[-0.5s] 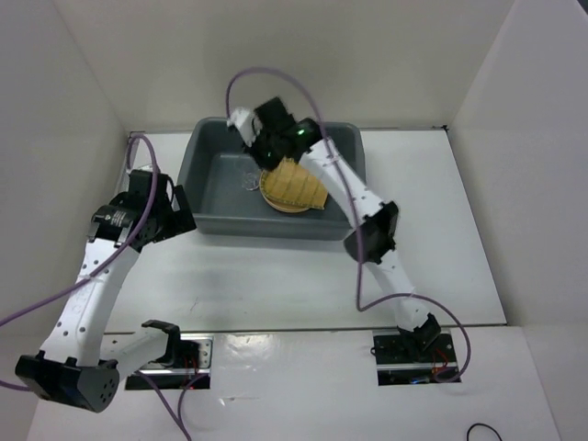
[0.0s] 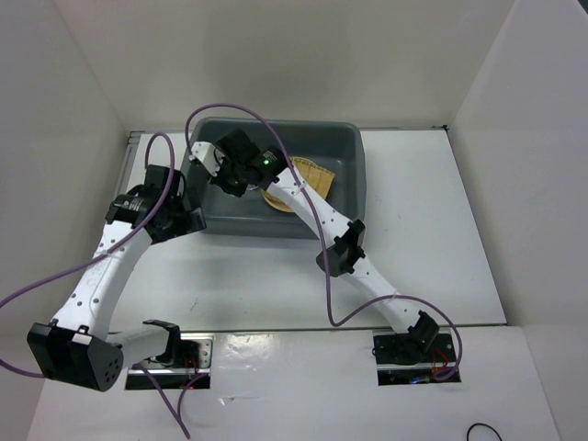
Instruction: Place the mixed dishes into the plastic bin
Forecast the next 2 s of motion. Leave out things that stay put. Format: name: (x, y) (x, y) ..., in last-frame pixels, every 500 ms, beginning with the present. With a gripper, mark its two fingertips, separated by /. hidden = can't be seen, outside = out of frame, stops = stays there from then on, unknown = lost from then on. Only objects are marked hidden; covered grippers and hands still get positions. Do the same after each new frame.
robot's left gripper: (167, 237)/(200, 227) (167, 237)/(201, 227) (164, 235)/(198, 226) (168, 226)/(199, 217) (179, 209)/(210, 202)
robot's right gripper: (226, 192)/(227, 189) (236, 202)/(237, 199) (232, 212)/(241, 190) (297, 93)/(333, 71) (408, 176)/(442, 169)

